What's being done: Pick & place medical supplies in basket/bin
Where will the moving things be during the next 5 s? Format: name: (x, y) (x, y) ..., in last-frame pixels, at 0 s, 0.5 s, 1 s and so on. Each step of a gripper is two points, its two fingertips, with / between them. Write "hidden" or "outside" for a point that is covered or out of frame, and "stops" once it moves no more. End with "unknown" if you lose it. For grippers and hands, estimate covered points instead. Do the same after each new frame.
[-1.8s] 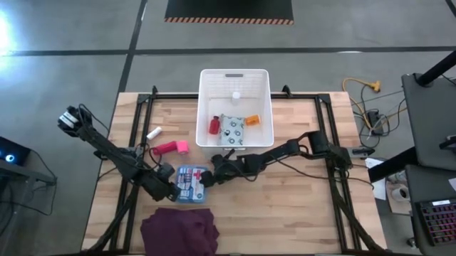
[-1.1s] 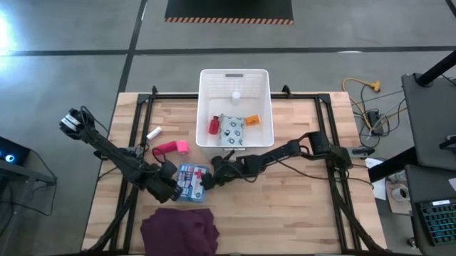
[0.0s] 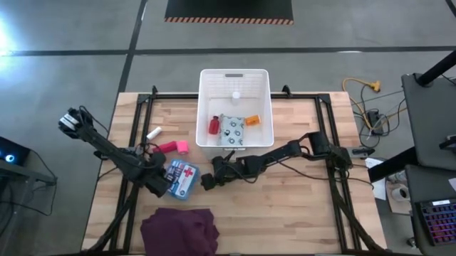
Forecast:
blue first aid kit: (181, 179) (188, 182) (195, 184) (200, 186) (203, 185) (205, 184) (207, 183) (206, 184) (205, 185) (203, 187) (201, 189)
white plastic basket: (234, 114) (234, 114) (234, 114) (234, 114) (234, 114) (234, 114) (234, 112) (231, 112) (226, 114) (223, 115) (222, 117)
robot's left gripper: (160, 170)/(161, 171) (172, 178)/(172, 178) (186, 174)/(186, 174) (195, 175)/(195, 175) (199, 178)/(199, 178) (206, 177)/(206, 177) (206, 179)/(206, 179) (208, 180)/(208, 180) (209, 186)/(209, 186) (208, 188)/(208, 188) (207, 189)/(207, 189)
robot's right gripper: (201, 184)/(209, 182) (202, 188)/(209, 186) (205, 191)/(213, 189) (207, 193)/(215, 190) (213, 190)/(221, 187) (217, 187)/(225, 183) (219, 181)/(226, 175) (223, 177)/(225, 165) (216, 182)/(216, 170) (214, 182)/(211, 170) (216, 180)/(208, 167)

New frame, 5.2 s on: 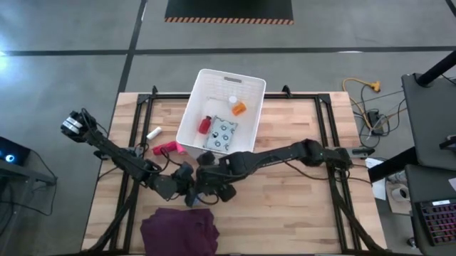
blue first aid kit: (200, 191) (200, 192) (199, 192) (204, 153) (211, 102) (220, 113) (235, 122) (235, 120) (240, 119) (245, 118) (245, 118)
white plastic basket: (222, 117) (222, 117) (222, 117) (222, 117) (222, 117) (222, 117) (222, 117) (224, 117) (231, 115) (240, 116) (240, 116)
robot's left gripper: (206, 190)/(206, 190) (206, 191)/(206, 191) (201, 189)/(201, 189) (176, 168)/(176, 168) (170, 158)/(170, 158) (167, 148)/(168, 149) (162, 132)/(164, 133) (179, 134)/(179, 134) (196, 121)/(196, 121) (160, 111)/(163, 113) (151, 125)/(157, 130)
robot's right gripper: (213, 185)/(204, 171) (211, 188)/(203, 176) (211, 189)/(206, 181) (203, 180)/(202, 169) (221, 112)/(226, 103) (223, 117)/(230, 108) (235, 119)/(242, 108) (241, 128)/(242, 128) (243, 147)/(243, 147) (244, 152)/(245, 152) (248, 155)/(249, 155)

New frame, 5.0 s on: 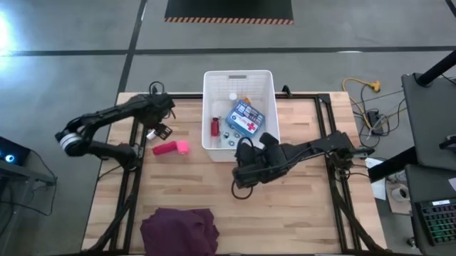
white gauze roll: (154, 133) (154, 133) (157, 132) (177, 122) (223, 103) (261, 116) (264, 119) stops
long dark pink bandage roll: (165, 148) (165, 148) (165, 148) (165, 148) (165, 148) (165, 148) (165, 148) (164, 147) (167, 147) (184, 139) (218, 118)
short bright pink bandage roll: (182, 146) (182, 146) (182, 146) (182, 146) (182, 146) (182, 146) (182, 146) (182, 146) (185, 147) (191, 148) (200, 151)
robot's left gripper: (151, 125)/(157, 130) (147, 131)/(152, 137) (158, 131)/(161, 136) (178, 115)/(179, 116) (221, 102)/(223, 106) (203, 98)/(208, 108) (160, 135)/(167, 142) (162, 146)/(167, 154) (163, 146)/(168, 154) (178, 134)/(179, 136) (221, 98)/(222, 100)
robot's right gripper: (248, 155)/(249, 155) (262, 149)/(262, 149) (259, 149)/(259, 149) (260, 147)/(260, 147) (263, 145)/(263, 145) (269, 144)/(269, 144) (268, 145)/(269, 145) (269, 147)/(269, 147) (269, 148)/(269, 148) (269, 148)/(270, 148) (271, 143)/(271, 143)

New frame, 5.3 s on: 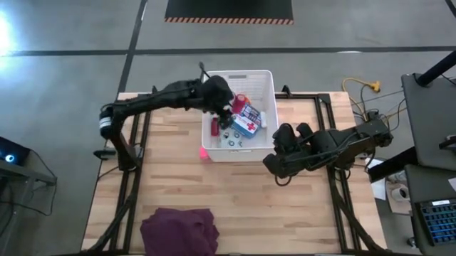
long dark pink bandage roll: (238, 105) (239, 120) (240, 135) (241, 150) stops
short bright pink bandage roll: (204, 153) (204, 153) (204, 153) (204, 153) (204, 153) (204, 153) (207, 149) (222, 129) (236, 110) (236, 119) (235, 128)
robot's left gripper: (231, 106)/(236, 113) (189, 114)/(194, 127) (190, 148)/(196, 159) (194, 153)/(201, 163) (192, 148)/(200, 156) (196, 146)/(202, 152) (199, 143)/(200, 144) (182, 123)/(182, 123) (230, 108)/(231, 110) (206, 91)/(212, 102) (174, 117)/(172, 124)
robot's right gripper: (274, 143)/(274, 143) (276, 144)/(276, 144) (275, 143)/(276, 143) (276, 142)/(276, 142) (276, 144)/(276, 144) (277, 143)/(277, 143) (278, 143)/(278, 143) (277, 140)/(277, 140) (277, 138)/(277, 138) (274, 140)/(274, 140) (289, 141)/(289, 140)

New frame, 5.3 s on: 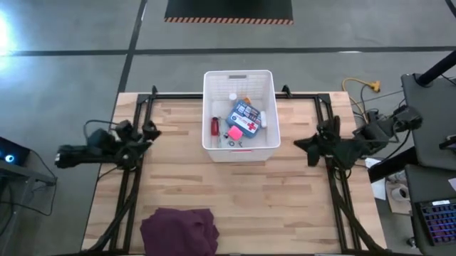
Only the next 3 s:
robot's left gripper: (165, 134)/(158, 143) (172, 140)/(167, 150) (177, 144)/(174, 154) (182, 143)/(180, 153) (185, 146)/(184, 155) (187, 148)/(187, 158) (187, 150)/(188, 159)
robot's right gripper: (294, 144)/(294, 143) (293, 149)/(293, 149) (294, 150)/(294, 150) (289, 154)/(289, 154) stops

